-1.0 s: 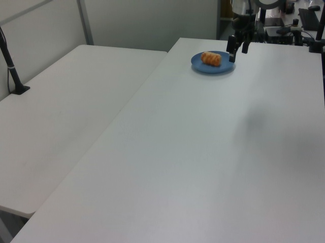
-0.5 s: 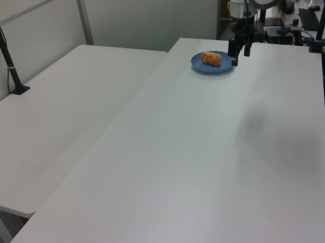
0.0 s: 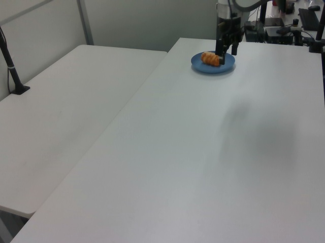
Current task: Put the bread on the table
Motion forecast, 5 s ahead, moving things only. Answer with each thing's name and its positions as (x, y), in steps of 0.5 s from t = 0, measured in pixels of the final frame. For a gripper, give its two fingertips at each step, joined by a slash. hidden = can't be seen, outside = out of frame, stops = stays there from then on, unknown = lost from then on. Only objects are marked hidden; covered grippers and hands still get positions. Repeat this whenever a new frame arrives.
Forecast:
golden bread roll: (211, 59) (211, 59) (211, 59) (211, 59) (211, 59) (211, 58) (211, 52) (209, 40) (199, 52) (184, 82) (173, 124)
gripper: (233, 56)/(222, 64) (221, 54)/(209, 62) (218, 52)/(207, 60) (216, 51)/(205, 58) (217, 53)/(206, 61) (218, 53)/(209, 60) (213, 55)/(211, 56) (210, 39)/(209, 39) (202, 48)/(201, 49) (188, 79)/(186, 80) (175, 121)/(173, 122)

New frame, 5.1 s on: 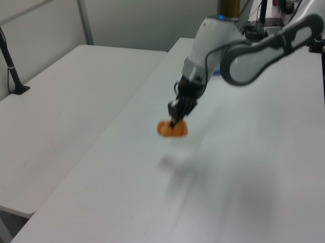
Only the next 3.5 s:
golden bread roll: (172, 129) (151, 167) (145, 191) (144, 196) (142, 190) (142, 186) stops
gripper: (174, 127)/(172, 128) (153, 165)/(151, 165) (146, 189)/(145, 189) (150, 195)/(145, 196) (155, 185)/(142, 187) (166, 164)/(146, 169) (193, 126)/(178, 137) (226, 72)/(214, 83)

